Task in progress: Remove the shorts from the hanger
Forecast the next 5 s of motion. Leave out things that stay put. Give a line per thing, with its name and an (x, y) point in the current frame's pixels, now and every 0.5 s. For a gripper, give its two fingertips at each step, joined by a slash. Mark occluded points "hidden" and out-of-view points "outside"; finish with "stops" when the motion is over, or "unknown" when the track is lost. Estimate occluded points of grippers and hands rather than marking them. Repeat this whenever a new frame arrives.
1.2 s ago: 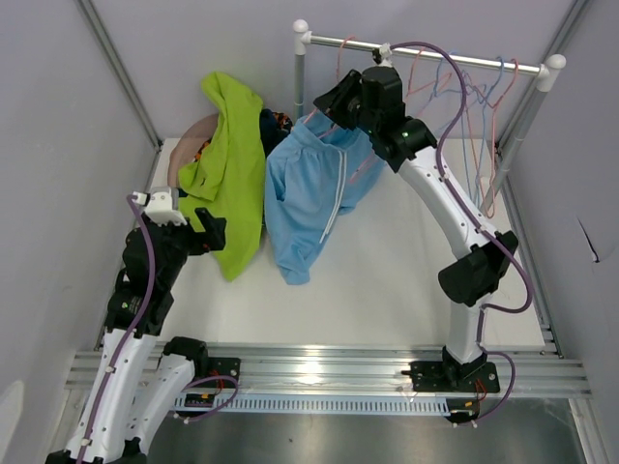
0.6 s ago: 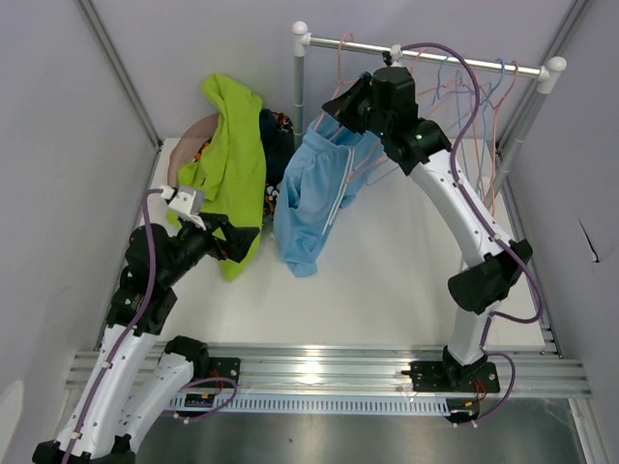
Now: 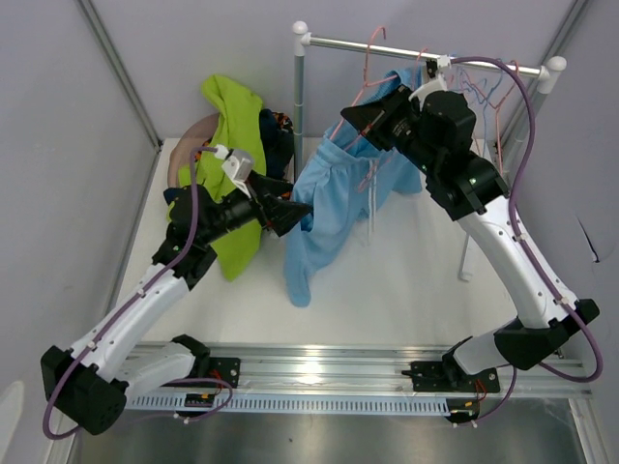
light blue shorts: (340, 182) (340, 183) (334, 193) (336, 207) (303, 226) (234, 250) (225, 212) (206, 166) (218, 179) (223, 199) (219, 191)
pink wire hanger: (368, 110) (369, 111) (360, 119) (332, 158) (353, 124) (358, 103) (364, 119) (365, 117) (373, 110) (372, 112) (371, 117)
robot's left gripper: (294, 186)/(312, 205) (313, 199)/(313, 199) (292, 242)/(292, 242) (317, 175)/(317, 175) (278, 197)/(278, 197) (212, 172)/(212, 172) (193, 127)/(193, 127) (126, 29)/(126, 29) (158, 37)/(191, 28) (199, 122)/(233, 116) (177, 204)/(216, 203)
robot's right gripper: (345, 111)/(345, 111) (348, 113)/(348, 113) (360, 98)/(360, 98) (326, 148)/(326, 148) (349, 114)/(349, 114) (351, 90)/(351, 90) (357, 115)/(357, 115) (354, 115)/(368, 139) (357, 176)/(372, 191) (354, 185)/(370, 193) (389, 200)/(414, 199)

